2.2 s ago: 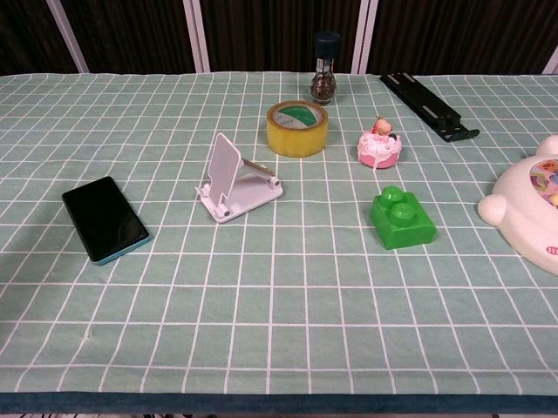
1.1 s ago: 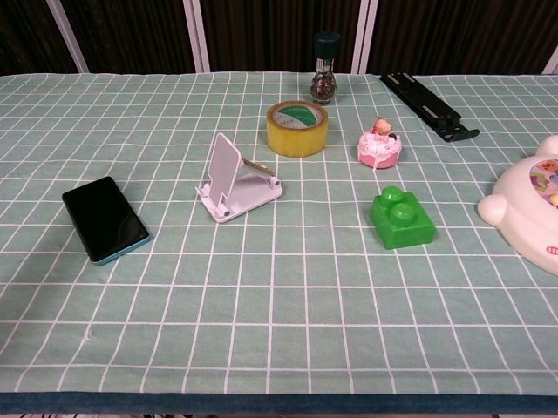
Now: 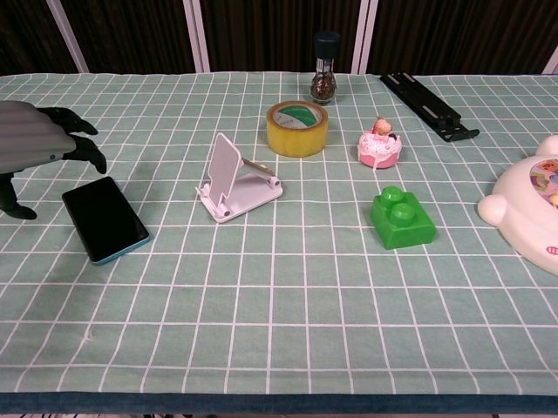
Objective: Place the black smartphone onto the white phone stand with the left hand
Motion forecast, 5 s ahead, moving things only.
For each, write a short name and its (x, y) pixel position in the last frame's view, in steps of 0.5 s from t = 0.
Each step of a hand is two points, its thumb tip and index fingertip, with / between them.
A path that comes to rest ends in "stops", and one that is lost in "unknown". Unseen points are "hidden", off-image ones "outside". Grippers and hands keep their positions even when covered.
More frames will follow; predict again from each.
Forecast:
black smartphone: (106, 219) (106, 219) (105, 220) (103, 222) (100, 220) (111, 193) (151, 146) (203, 117) (212, 121) (214, 131) (206, 134)
five-fingered robot hand: (35, 217)/(103, 172) (61, 231)/(123, 190) (71, 237)/(130, 199) (75, 241)/(129, 206) (74, 240)/(126, 206) (89, 217)/(131, 177) (140, 174)/(159, 127) (208, 148)/(201, 106) (221, 144)/(209, 110) (222, 147)/(209, 118) (217, 147)/(202, 120)

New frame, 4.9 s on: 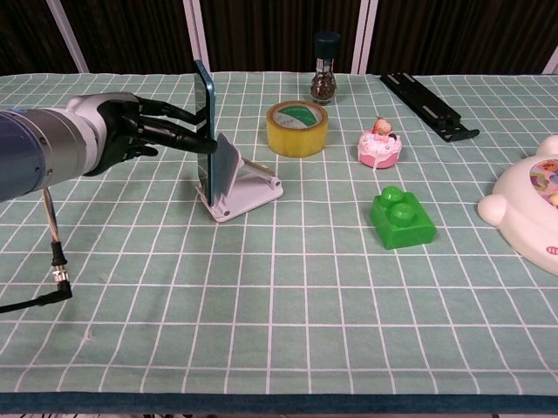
black smartphone: (205, 133) (208, 138) (206, 142) (209, 142) (213, 144) (217, 146) (219, 147) stops
five-fingered robot hand: (216, 146)/(201, 119) (220, 151)/(206, 125) (217, 155)/(203, 128) (219, 156)/(206, 129) (222, 159)/(209, 131) (226, 162)/(213, 133) (228, 163)/(216, 134) (227, 161)/(218, 133) (224, 156)/(216, 131) (220, 159)/(207, 125) (216, 167)/(195, 116)

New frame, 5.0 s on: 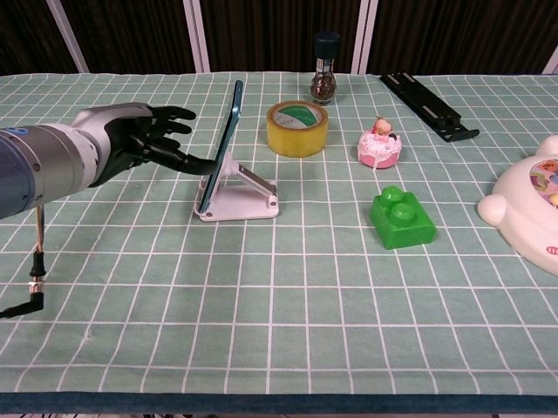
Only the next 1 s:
five-fingered robot hand: (216, 167)/(195, 116) (173, 165)/(156, 104) outside

